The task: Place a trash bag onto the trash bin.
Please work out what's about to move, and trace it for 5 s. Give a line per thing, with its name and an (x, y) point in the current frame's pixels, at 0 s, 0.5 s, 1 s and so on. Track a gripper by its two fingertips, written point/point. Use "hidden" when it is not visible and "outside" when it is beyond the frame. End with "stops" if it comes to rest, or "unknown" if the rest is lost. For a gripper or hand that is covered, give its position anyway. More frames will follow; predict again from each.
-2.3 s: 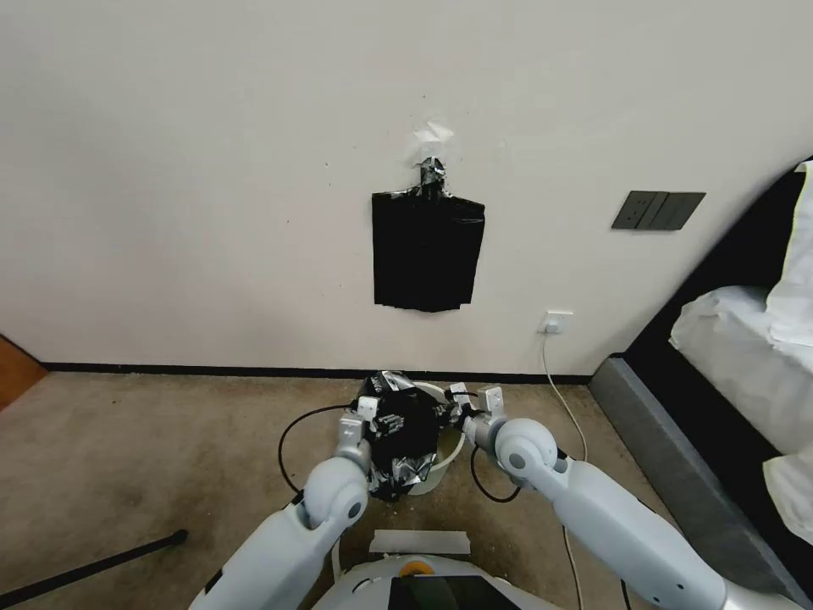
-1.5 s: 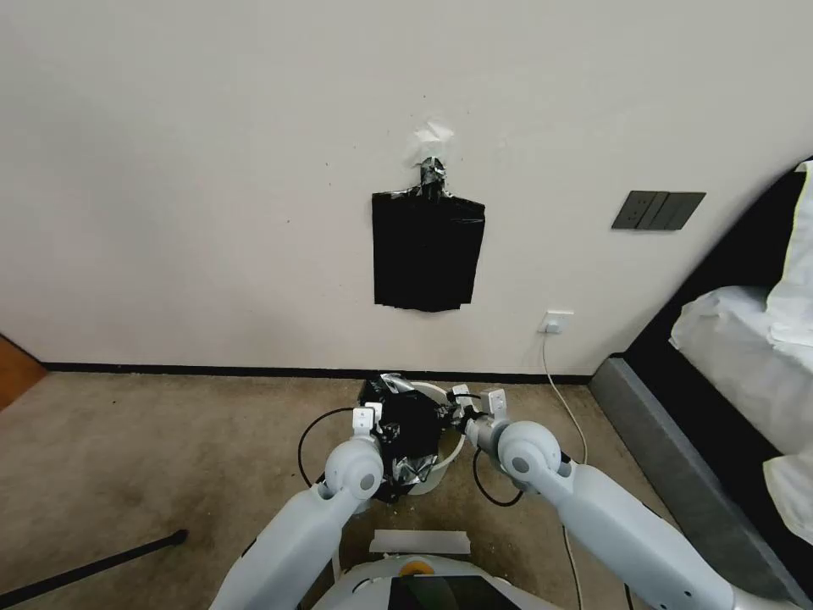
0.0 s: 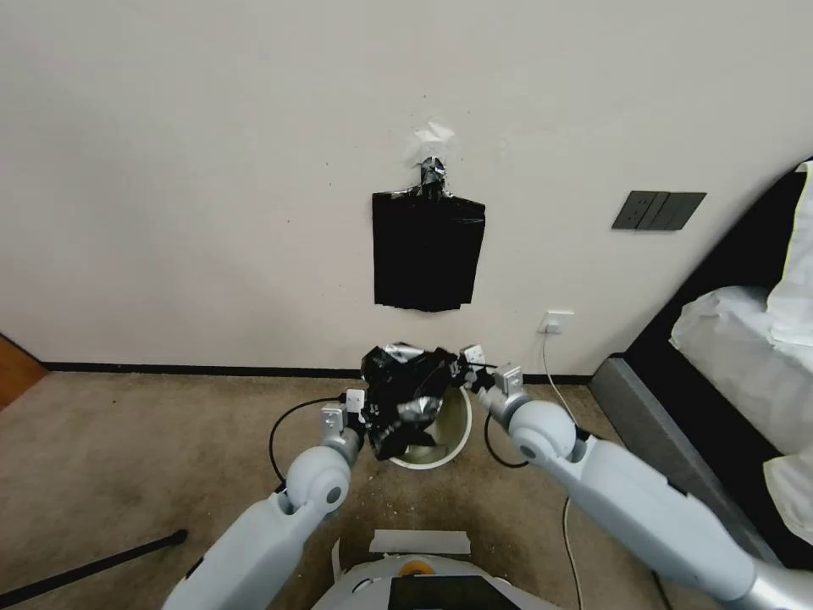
black trash bag: (405, 399) (409, 391) (414, 382) (415, 382) (413, 387) (412, 393) (413, 397) (415, 400) (411, 410) (414, 418) (410, 410)
pale round trash bin: (420, 421) (418, 408) (415, 396) (413, 396) (411, 404) (408, 411) (409, 415) (410, 418) (409, 411) stops
robot's left gripper: (376, 396)/(377, 396) (380, 371)/(380, 371) (373, 354)/(373, 354) (361, 366)/(362, 366) (353, 377)/(354, 377) (359, 391)/(360, 390) (363, 395)/(364, 395) (364, 398)/(365, 398) (364, 400)/(364, 400) (366, 406)/(367, 406) (361, 400)/(361, 400)
robot's right gripper: (444, 349)/(444, 349) (472, 343)/(472, 343) (475, 382)/(475, 382) (471, 380)/(465, 383) (500, 375)/(469, 389) (466, 405)/(433, 447) (446, 421)/(432, 443) (434, 432)/(434, 432) (410, 485)/(410, 486) (435, 480)/(435, 481) (443, 471)/(437, 485)

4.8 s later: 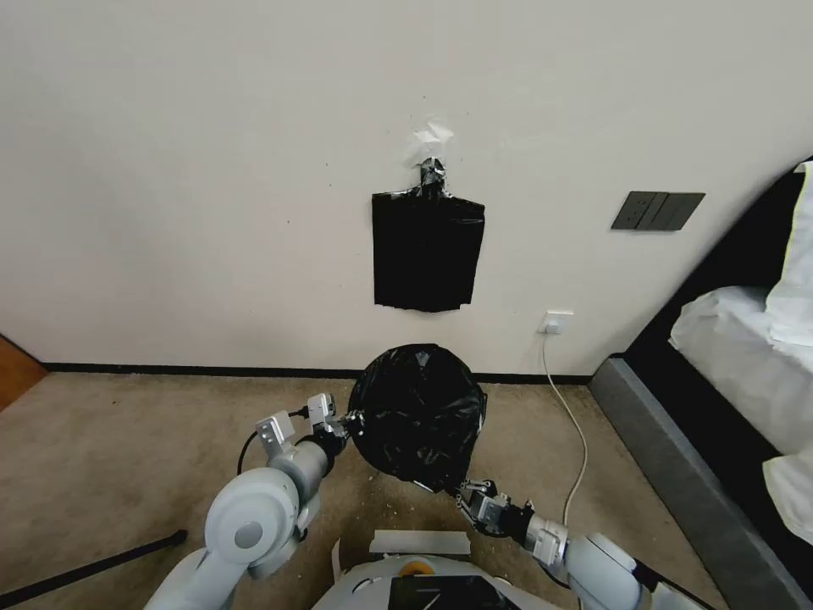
black trash bag: (417, 417) (401, 400) (408, 398) (426, 404) (429, 405) (431, 405) (433, 405) stops
pale round trash bin: (415, 412) (401, 398) (408, 399) (426, 407) (428, 407) stops
robot's left gripper: (366, 408)/(367, 407) (351, 389)/(351, 389) (356, 386)/(356, 386) (381, 389)/(382, 389) (380, 388)/(380, 388) (382, 388)/(383, 388) (383, 390)/(384, 390) (382, 391)/(383, 391) stops
robot's right gripper: (437, 477)/(436, 480) (452, 460)/(437, 490) (440, 447)/(433, 454) (413, 410)/(412, 410) (404, 419)/(404, 419) (410, 414)/(410, 414) (412, 412)/(412, 412) (415, 411)/(415, 411) (416, 408)/(416, 408) stops

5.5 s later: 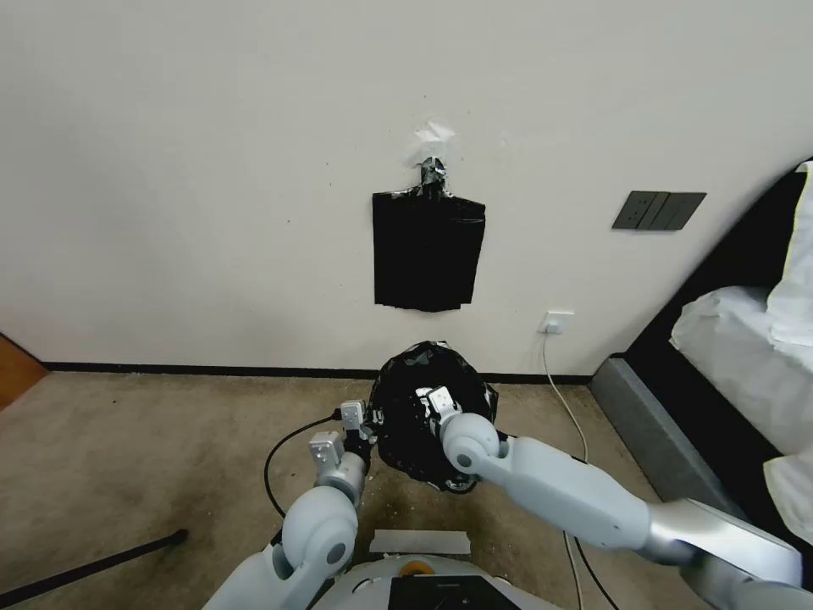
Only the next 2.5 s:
black trash bag: (432, 414) (426, 426) (420, 438) stops
pale round trash bin: (428, 414) (424, 424) (419, 435) stops
robot's left gripper: (380, 400)/(381, 400) (372, 423)/(372, 423) (379, 431)/(380, 431) (370, 433)/(383, 428) (322, 414)/(359, 412) (290, 430)/(338, 432)
robot's right gripper: (418, 404)/(415, 405) (431, 405)/(408, 418) (462, 413)/(426, 429) (466, 408)/(429, 421) (521, 395)/(480, 400) (545, 414)/(498, 416)

